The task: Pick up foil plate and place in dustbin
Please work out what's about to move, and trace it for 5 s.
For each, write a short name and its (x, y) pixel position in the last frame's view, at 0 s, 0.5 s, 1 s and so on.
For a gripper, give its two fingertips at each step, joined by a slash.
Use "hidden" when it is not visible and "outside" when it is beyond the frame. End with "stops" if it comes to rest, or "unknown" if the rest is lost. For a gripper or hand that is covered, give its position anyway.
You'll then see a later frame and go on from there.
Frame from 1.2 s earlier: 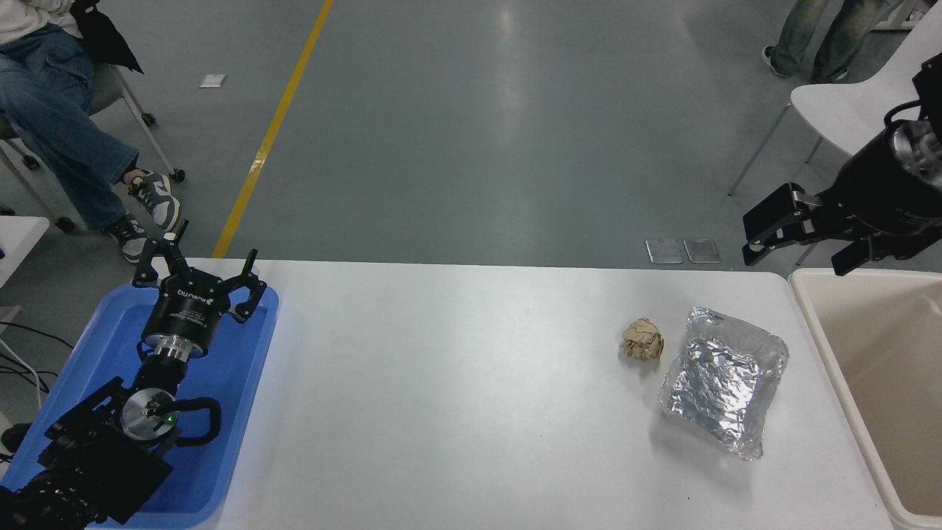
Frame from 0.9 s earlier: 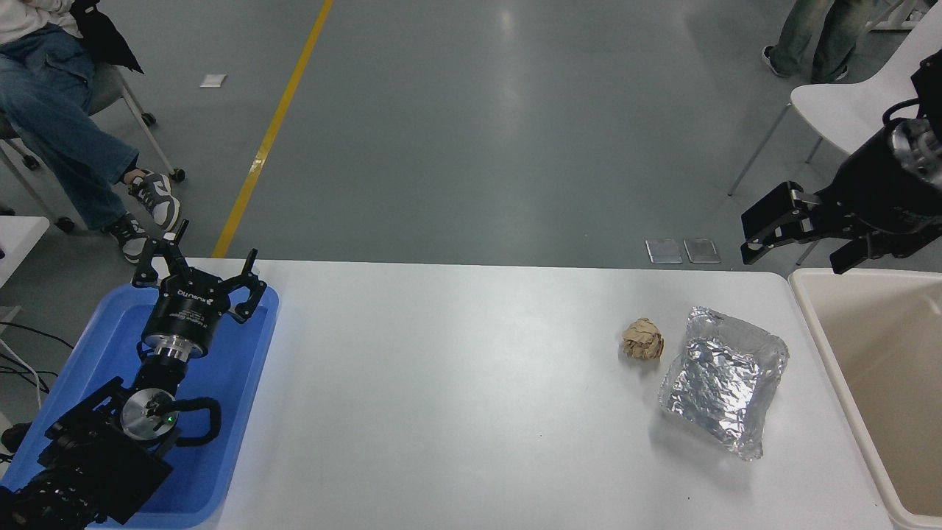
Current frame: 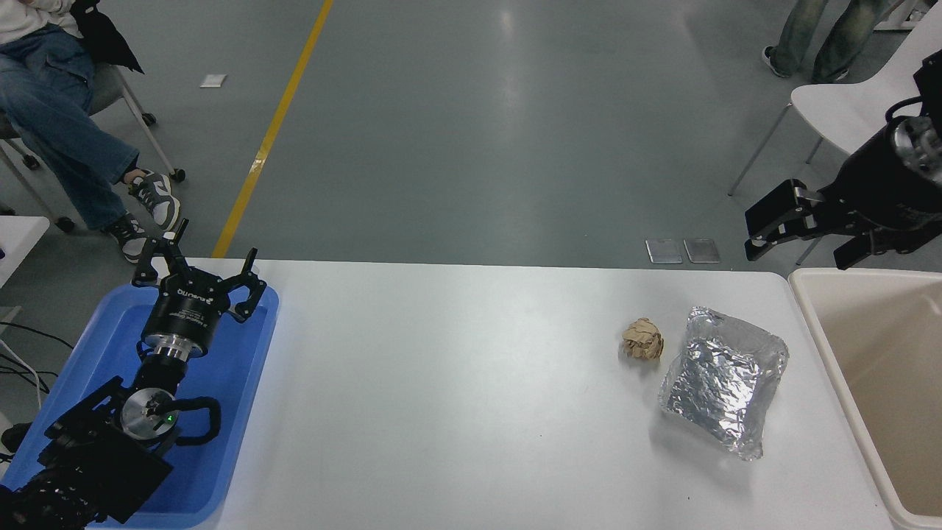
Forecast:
aluminum foil tray: (724, 380) (724, 380) (724, 380) (724, 380) (724, 380) (724, 380) (724, 380) (724, 390) (728, 382) (775, 345) (808, 284)
robot's right gripper: (755, 252)/(838, 261) (749, 254)/(831, 263) (785, 263)/(868, 278) (807, 366)/(887, 388) (778, 371)/(845, 398) (760, 368)/(819, 396) (766, 389)/(788, 400) (754, 401)/(754, 401) (759, 391)/(759, 391) (826, 358)/(826, 358) (843, 287)/(843, 287)

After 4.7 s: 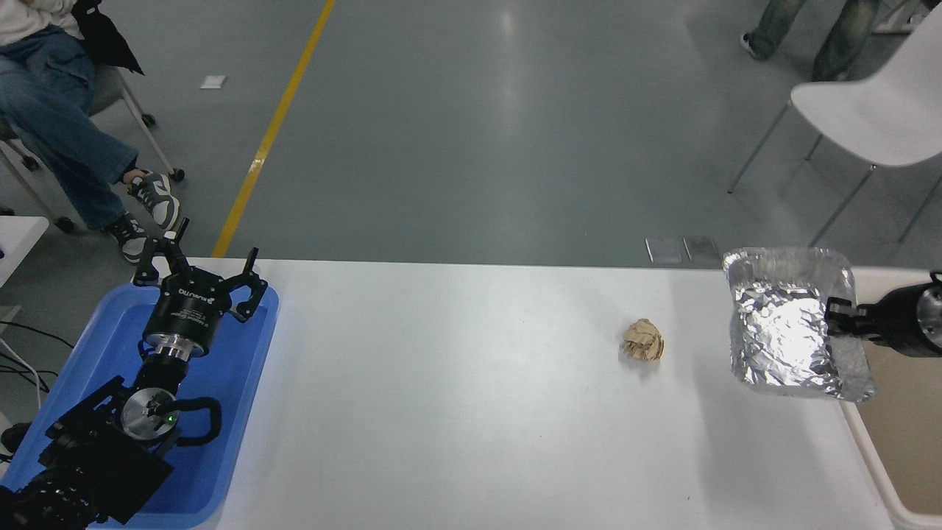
aluminum foil tray: (795, 322) (818, 253) (825, 240) (851, 234) (912, 247) (932, 312) (930, 364) (926, 384) hidden hidden hidden
robot's right gripper: (835, 329)/(835, 329) (858, 255)/(858, 255) (871, 231)/(871, 231) (891, 236)/(891, 236) outside outside outside outside outside (894, 342)/outside (770, 285)/(833, 301)

